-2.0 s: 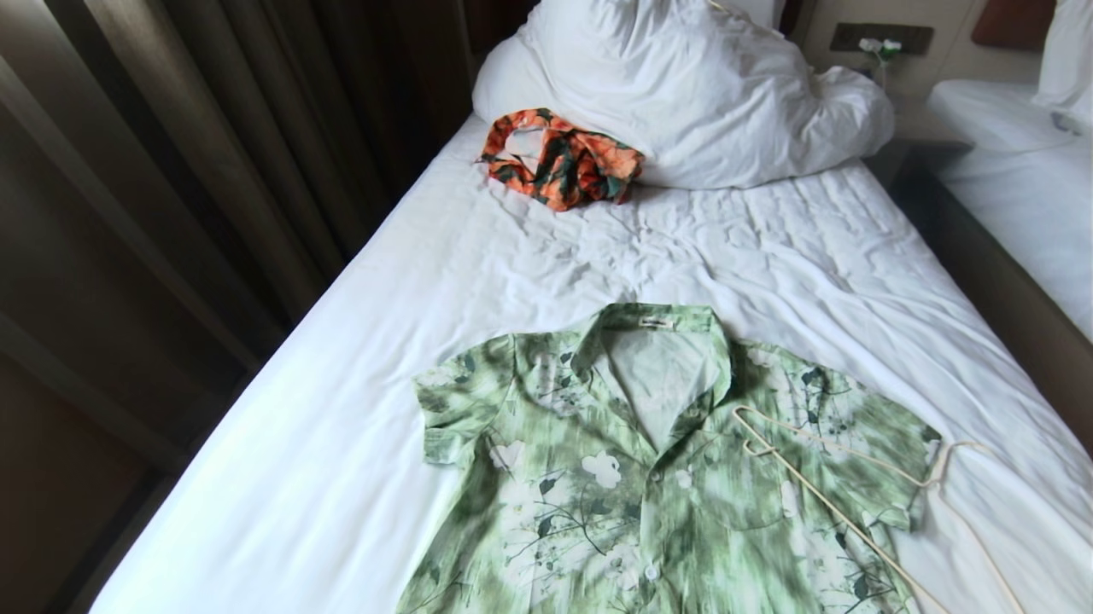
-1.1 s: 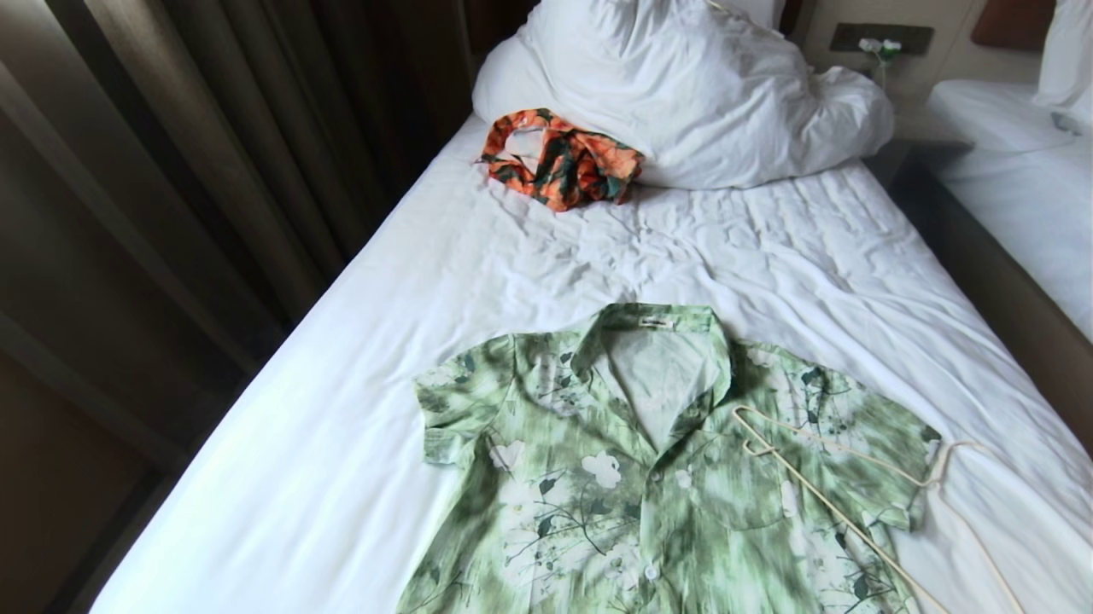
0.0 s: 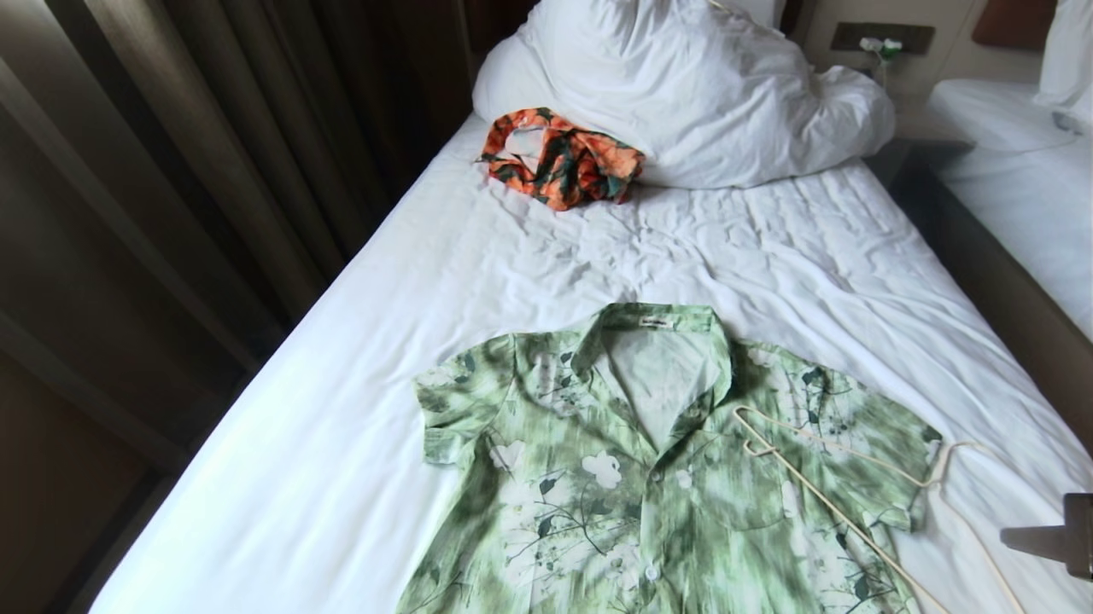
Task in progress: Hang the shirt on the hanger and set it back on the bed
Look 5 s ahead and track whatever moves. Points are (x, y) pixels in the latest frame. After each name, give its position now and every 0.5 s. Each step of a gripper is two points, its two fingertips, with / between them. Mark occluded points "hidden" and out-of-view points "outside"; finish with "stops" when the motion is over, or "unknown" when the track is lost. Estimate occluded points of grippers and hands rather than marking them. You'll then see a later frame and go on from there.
robot's right gripper: (1009, 539)/(1011, 539) (1015, 558)/(1016, 559) (1042, 564)/(1058, 574) (1012, 555)/(1043, 584) (1007, 574)/(1039, 597) (982, 586)/(1013, 600) (955, 584)/(979, 591) (948, 585)/(972, 590) (940, 583)/(961, 585) (932, 586)/(949, 586) (939, 587)/(940, 587)

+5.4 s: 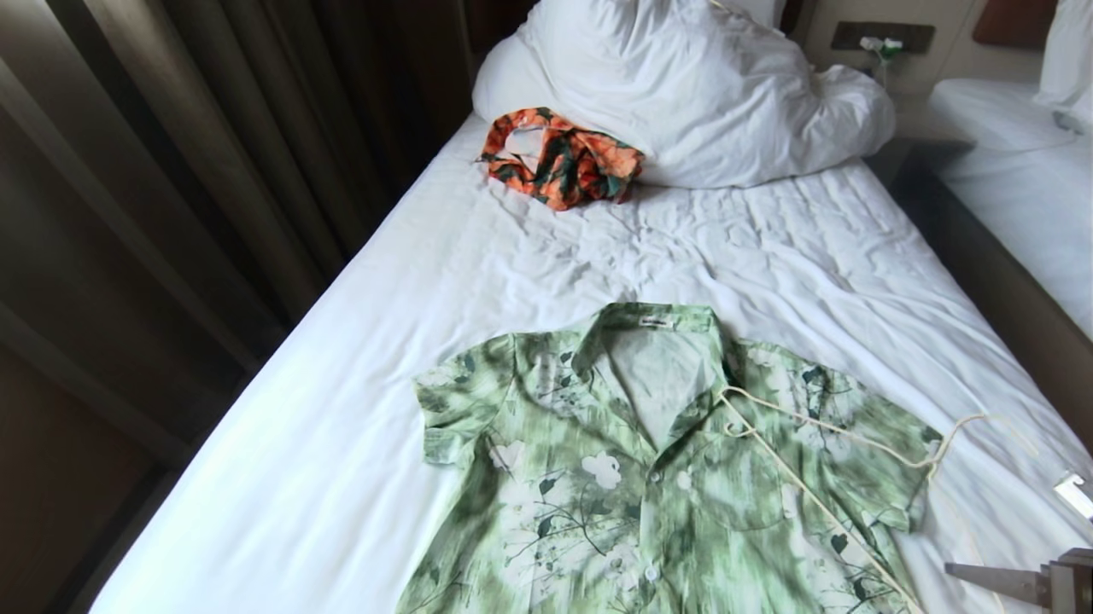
cream wire hanger: (902, 507) (922, 470) (916, 437) (882, 407) (842, 379) (831, 345) (864, 330) (887, 331) (891, 323) (874, 300) (871, 287)
robot's left gripper: outside outside outside outside outside outside outside outside outside (275, 517)/(276, 518) (440, 442)/(441, 442)
robot's right gripper: (950, 576)/(951, 576) (973, 537)/(974, 537) (986, 466)/(987, 466) (970, 448)/(971, 447) (913, 410)/(913, 408) (903, 382)/(902, 380) (943, 361)/(940, 359) (965, 374)/(962, 373) (969, 359)/(967, 358) (946, 323)/(944, 323) (938, 307)/(936, 307)

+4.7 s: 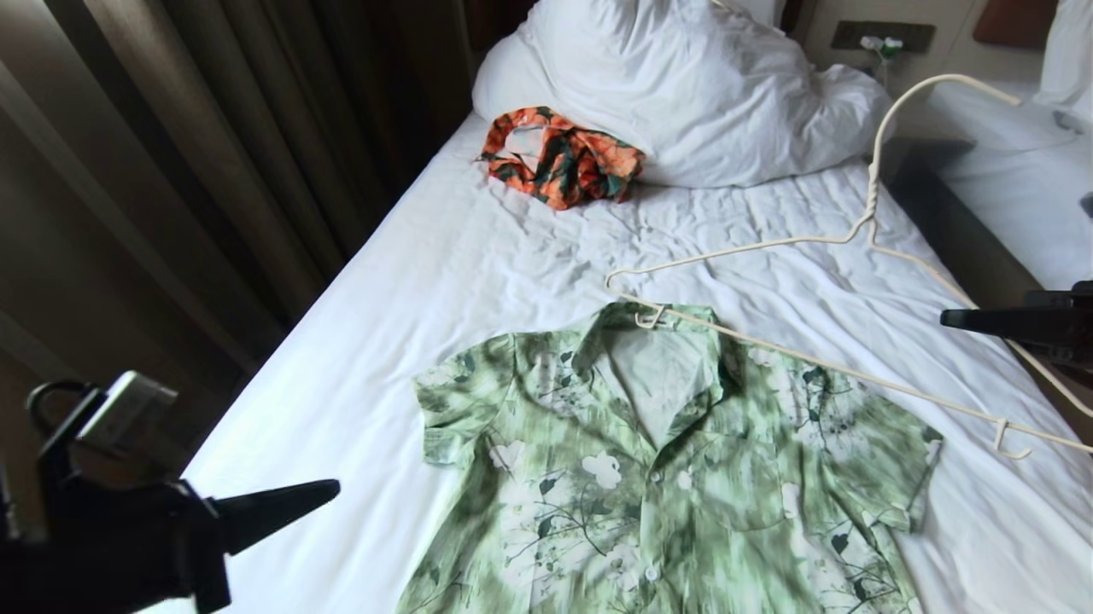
cream wire hanger: (866, 292) (874, 285) (881, 280) (878, 280) (878, 278) (876, 279) (874, 281) (871, 284) (844, 298) (824, 314) (791, 329)
robot's left gripper: (335, 488)/(336, 488) (476, 434)/(477, 434) (535, 391)/(544, 392) (538, 368)/(576, 370) (550, 368)/(599, 371) (567, 367)/(621, 371) (582, 364)/(615, 367) (595, 360)/(597, 360) (582, 348)/(583, 348) (546, 331)/(548, 331) (551, 307)/(553, 307)
robot's right gripper: (941, 320)/(939, 320) (944, 299)/(942, 299) (945, 302)/(943, 302) (943, 299)/(941, 299) (944, 299)/(942, 298) (945, 295)/(943, 295) (944, 296)/(943, 296) (940, 300)/(938, 300) (914, 317)/(912, 317) (903, 332)/(900, 332) (871, 349)/(868, 349)

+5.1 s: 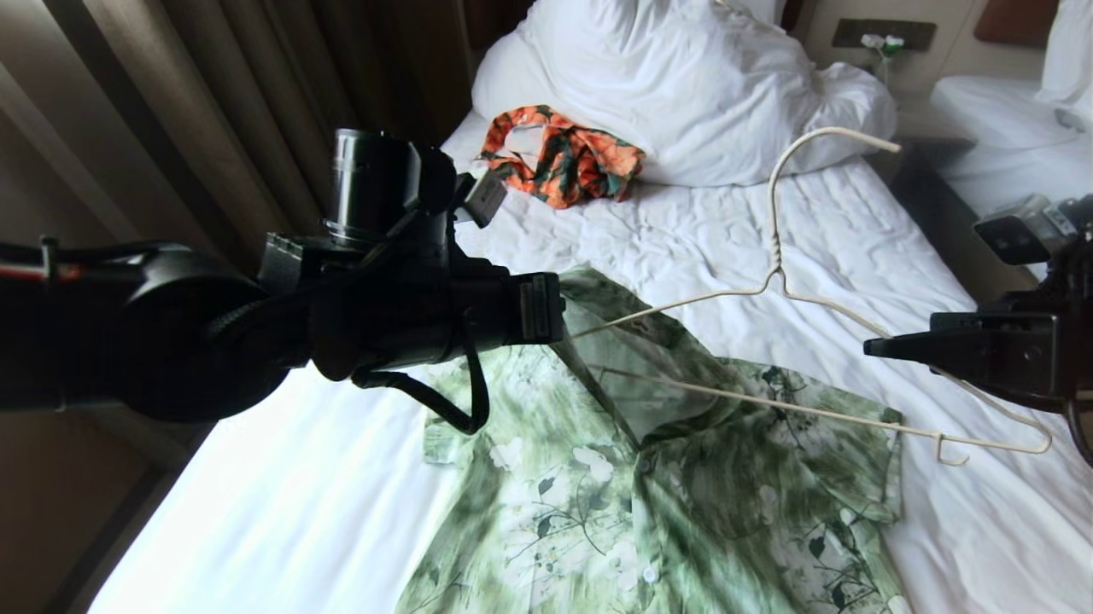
green floral shirt: (649, 469) (652, 471) (657, 472) (664, 481) (670, 488) (673, 492) (673, 494) (672, 498) (670, 501) stops
cream wire hanger: (786, 331) (773, 334) (757, 346) (743, 368) (739, 376) (730, 382) (714, 390) (701, 403) (687, 417) (675, 431) (664, 443)
robot's left gripper: (556, 305)/(559, 305) (606, 305)/(609, 305) (643, 300)/(646, 300) (702, 342)/(705, 342) (776, 386)/(779, 387) (786, 401)/(790, 401) (747, 397)/(806, 411) (717, 407)/(829, 435) (684, 448)/(812, 490) (622, 475)/(713, 511) (560, 497)/(562, 498)
robot's right gripper: (866, 350)/(863, 350) (849, 347)/(847, 346) (835, 352)/(833, 351) (824, 380)/(822, 378) (818, 383)/(816, 382) (808, 391)/(806, 389) (795, 398)/(793, 396) (782, 409)/(780, 408) (779, 412)/(777, 411) (762, 428)/(760, 427) (757, 438)/(755, 436)

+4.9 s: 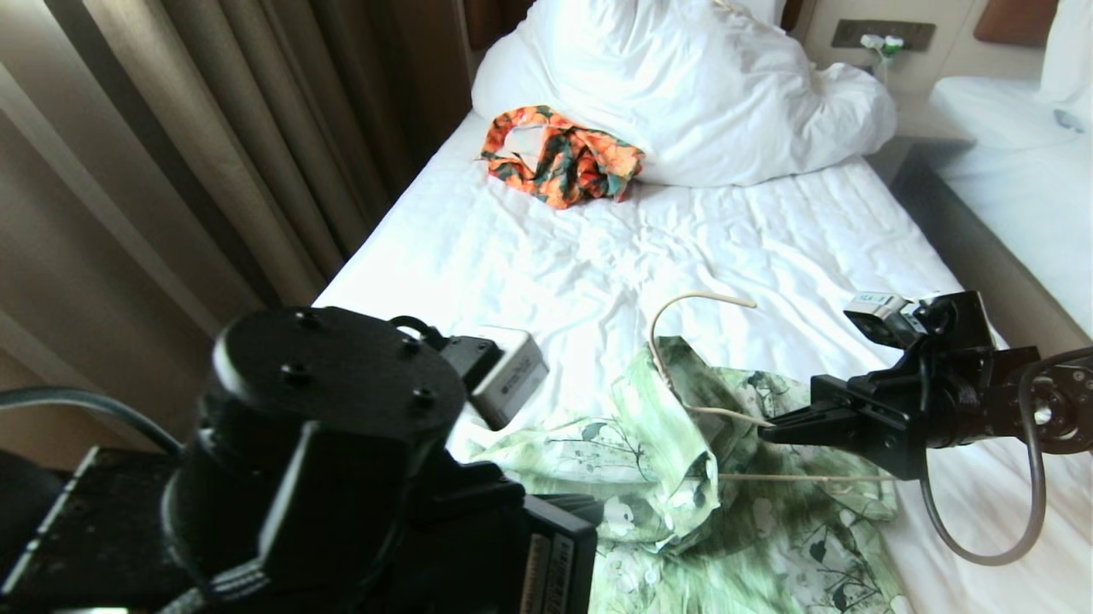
green floral shirt: (666, 507) (660, 509) (651, 517) stops
cream wire hanger: (668, 442) (652, 447) (618, 455) (610, 462) (610, 459) (614, 452) (619, 446) (618, 437) (607, 425) (596, 412) (585, 406)
robot's left gripper: (591, 506)/(594, 507) (475, 478)/(477, 479) (400, 442)/(434, 459) (437, 423)/(507, 464) (490, 413)/(565, 466) (528, 401)/(607, 453) (556, 417)/(583, 435) (563, 418)/(578, 428) (564, 410)/(579, 420) (565, 443)/(570, 447) (566, 463)/(571, 468)
robot's right gripper: (759, 435)/(757, 434) (744, 441)/(742, 439) (712, 447)/(710, 445) (704, 451)/(701, 449) (705, 448)/(703, 446) (706, 445)/(704, 443) (710, 435)/(708, 433) (717, 423)/(715, 421) (762, 425)/(715, 400) (893, 338)/(822, 332) (953, 318)/(876, 321)

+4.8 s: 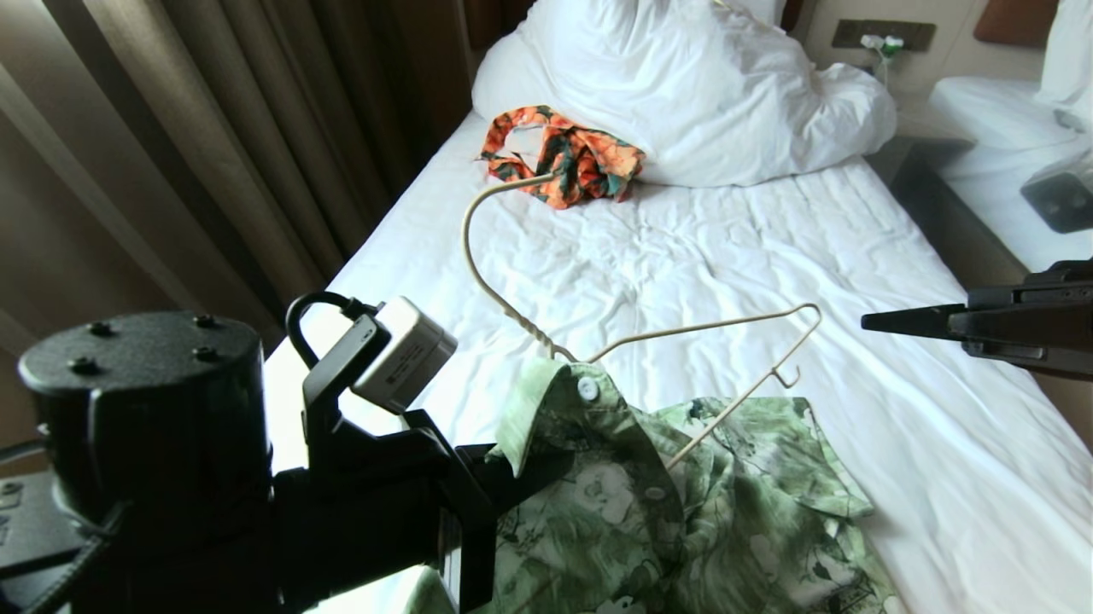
cream wire hanger: (587, 408) (582, 404) (582, 396) (585, 395) (588, 394) (590, 394) (585, 397) (579, 399) (571, 395) (554, 413) (541, 452)
robot's left gripper: (563, 453)/(567, 457) (571, 462)/(575, 467) (571, 455)/(576, 460) (576, 456)/(581, 461) (578, 449)/(583, 454) (577, 451)/(582, 456) (573, 454)/(578, 459) (570, 456)/(575, 461) (564, 455)/(569, 460) (550, 466)/(555, 471) (535, 513)/(540, 518)
robot's right gripper: (938, 323)/(860, 320) (914, 330)/(881, 340) (789, 407)/(789, 407) (742, 468)/(742, 461) (702, 474)/(708, 452) (698, 478)/(713, 454) (677, 472)/(696, 451) (662, 480)/(684, 461) (664, 476)/(669, 472) (682, 442)/(682, 442) (711, 413)/(712, 413)

